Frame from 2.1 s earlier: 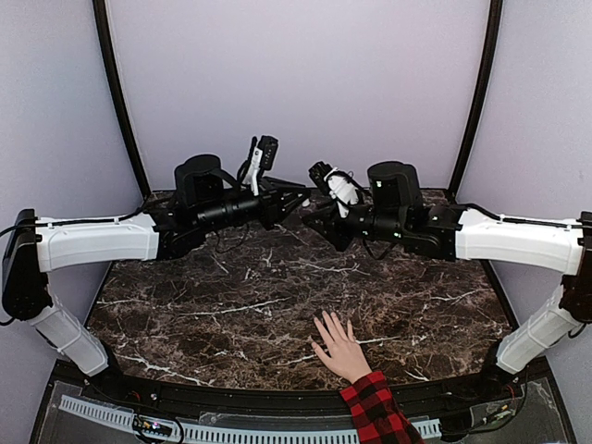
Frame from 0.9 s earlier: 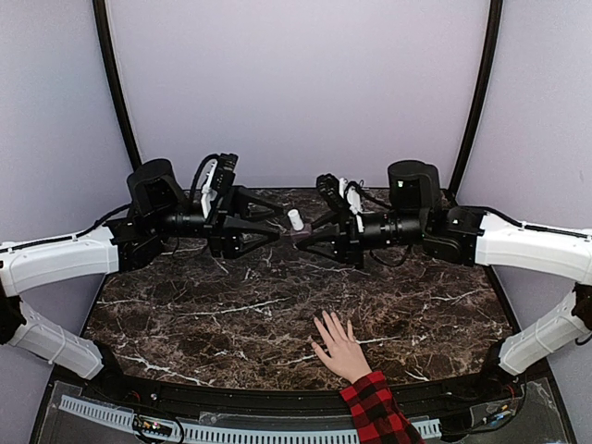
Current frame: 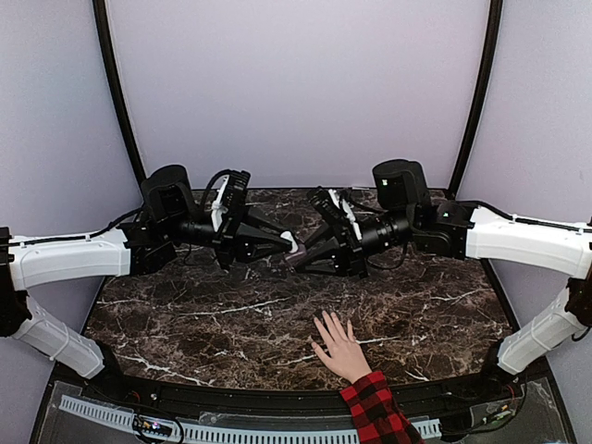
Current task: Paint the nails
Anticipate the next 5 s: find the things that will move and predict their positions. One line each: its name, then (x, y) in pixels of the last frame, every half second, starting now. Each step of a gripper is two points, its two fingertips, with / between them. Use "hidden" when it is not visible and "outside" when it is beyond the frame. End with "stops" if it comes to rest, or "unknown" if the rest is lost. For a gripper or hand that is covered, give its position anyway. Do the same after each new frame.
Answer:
purple nail polish bottle: (296, 258) (302, 239) (312, 216) (317, 215) (319, 215) (311, 229) (305, 250) (299, 263) (299, 268) (300, 263) (305, 239)
white brush cap: (289, 242) (296, 224) (308, 200) (310, 199) (312, 198) (304, 213) (298, 234) (292, 246) (290, 251) (292, 248) (300, 224)
robot's left gripper: (293, 237)/(290, 245) (301, 212)/(302, 218) (309, 199)/(312, 202) (307, 196)/(311, 198) (276, 181)/(293, 197) (267, 187)/(285, 207) (271, 192)/(274, 229) (287, 222)/(275, 253) (294, 239)/(286, 257) (293, 242)/(290, 249) (301, 212)/(301, 218)
robot's right gripper: (296, 269)/(294, 260) (301, 241)/(303, 232) (310, 224)/(316, 217) (312, 219)/(318, 213) (316, 218)/(322, 211) (307, 234)/(311, 226) (305, 259)/(306, 250) (300, 274)/(298, 265) (299, 277)/(296, 269) (299, 276)/(296, 267) (303, 245)/(305, 237)

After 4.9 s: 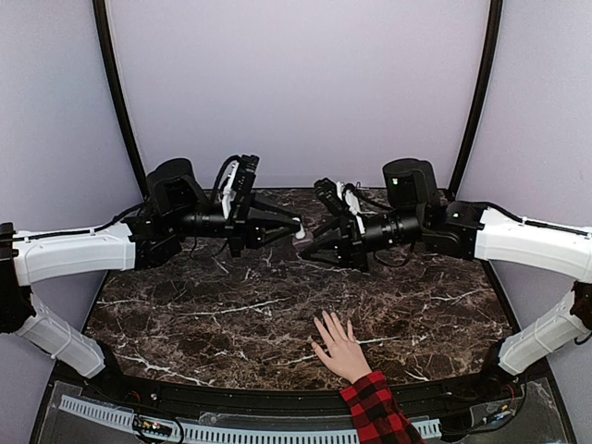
purple nail polish bottle: (303, 244) (313, 220) (312, 219) (311, 219) (306, 228) (304, 258) (304, 271) (304, 272) (305, 269) (315, 247) (322, 231)
white brush cap: (298, 228) (308, 205) (306, 203) (305, 202) (300, 211) (295, 243) (295, 258) (295, 258) (296, 256) (306, 232) (312, 215)
robot's left gripper: (300, 220)/(299, 226) (307, 196)/(310, 199) (306, 195)/(310, 196) (295, 195)/(308, 200) (271, 175)/(282, 194) (279, 218)/(274, 251) (292, 247)/(283, 273) (294, 256)/(291, 263) (296, 249)/(294, 256) (309, 209)/(311, 214) (309, 196)/(312, 198)
robot's right gripper: (302, 253)/(303, 245) (309, 227)/(314, 221) (313, 225)/(319, 219) (309, 223)/(315, 217) (303, 234)/(307, 227) (304, 271)/(303, 262) (305, 285)/(303, 277) (306, 288)/(303, 280) (307, 279)/(305, 270) (316, 241)/(320, 233) (320, 226)/(326, 218)

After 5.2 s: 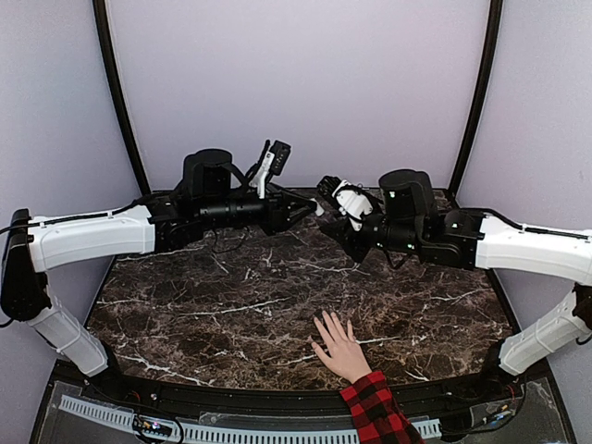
purple nail polish bottle: (326, 223) (325, 228) (314, 241) (312, 250) (312, 252) stops
white brush cap: (315, 207) (314, 214) (304, 226) (303, 235) stops
robot's left gripper: (306, 199)/(314, 205) (284, 184)/(297, 202) (296, 212)/(297, 234) (302, 226)/(301, 238) (305, 231)/(304, 244) (306, 232)/(305, 246) (304, 235)/(304, 246) (304, 233)/(304, 248) (305, 236)/(304, 243) stops
robot's right gripper: (323, 227)/(328, 220) (321, 235)/(326, 227) (312, 249)/(315, 240) (309, 258)/(312, 249) (310, 260)/(312, 251) (310, 261)/(312, 252) stops

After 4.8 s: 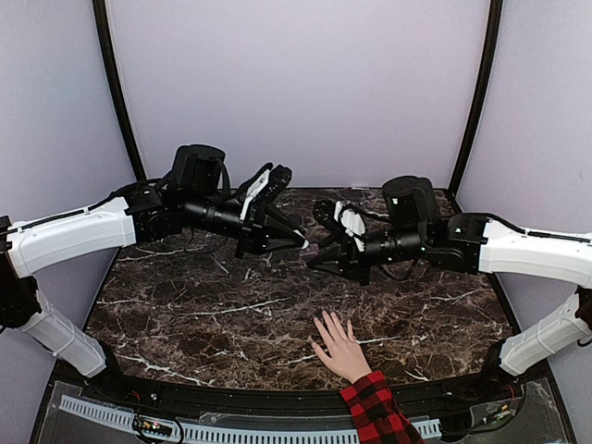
white brush cap: (301, 239) (299, 237) (299, 237) (298, 236) (297, 235) (296, 234) (292, 232) (287, 226) (287, 225) (291, 230) (295, 235)
robot's left gripper: (303, 235)/(303, 241) (302, 234)/(302, 241) (300, 233)/(301, 239) (299, 232)/(300, 239) (298, 231)/(298, 237) (297, 228)/(297, 235) (293, 226)/(293, 232) (288, 221)/(289, 227) (287, 219)/(288, 225) (291, 222)/(290, 229) (297, 231)/(296, 237)

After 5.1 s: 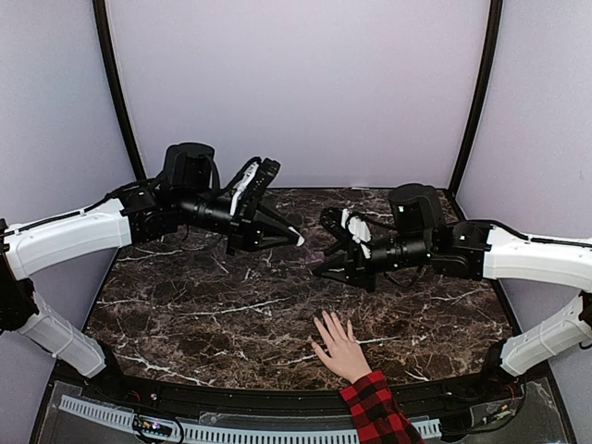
white brush cap: (296, 237) (297, 239) (296, 237) (295, 236) (295, 237) (296, 240) (296, 242) (297, 244) (299, 245) stops
robot's left gripper: (298, 232)/(297, 238) (298, 234)/(298, 240) (298, 233)/(298, 239) (296, 231)/(295, 237) (296, 232)/(295, 238) (297, 235)/(296, 241) (297, 238)/(296, 244) (300, 238)/(299, 244) (300, 242)/(300, 248) (303, 243)/(303, 249) (303, 246)/(302, 252)

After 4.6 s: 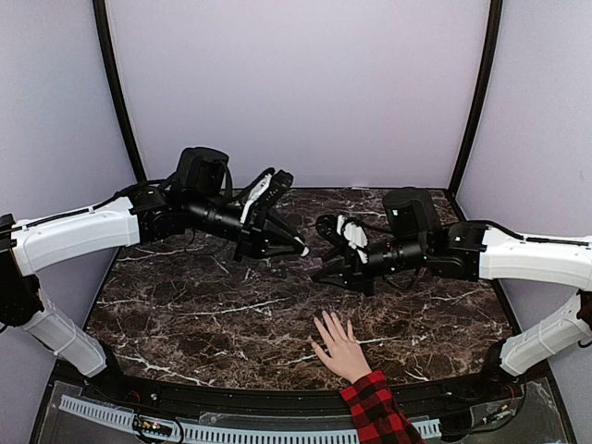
purple nail polish bottle: (314, 267) (314, 267) (314, 266) (315, 265) (332, 256) (351, 244) (370, 223) (377, 219) stops
white brush cap: (302, 247) (302, 248) (302, 249) (299, 245) (296, 239) (296, 241) (307, 273) (313, 281) (314, 291) (314, 300) (314, 302)
robot's left gripper: (303, 243)/(303, 249) (303, 246)/(303, 252) (303, 245)/(302, 251) (300, 241)/(299, 247) (294, 230)/(293, 236) (298, 234)/(298, 239) (310, 275)/(310, 279) (316, 277)/(316, 281) (318, 289)/(318, 293) (318, 298)/(318, 301) (318, 300)/(319, 303)
robot's right gripper: (313, 278)/(315, 269) (313, 276)/(314, 267) (313, 276)/(314, 267) (313, 276)/(315, 266) (319, 277)/(320, 268) (347, 253)/(351, 245) (368, 226)/(372, 221) (374, 223)/(379, 219) stops

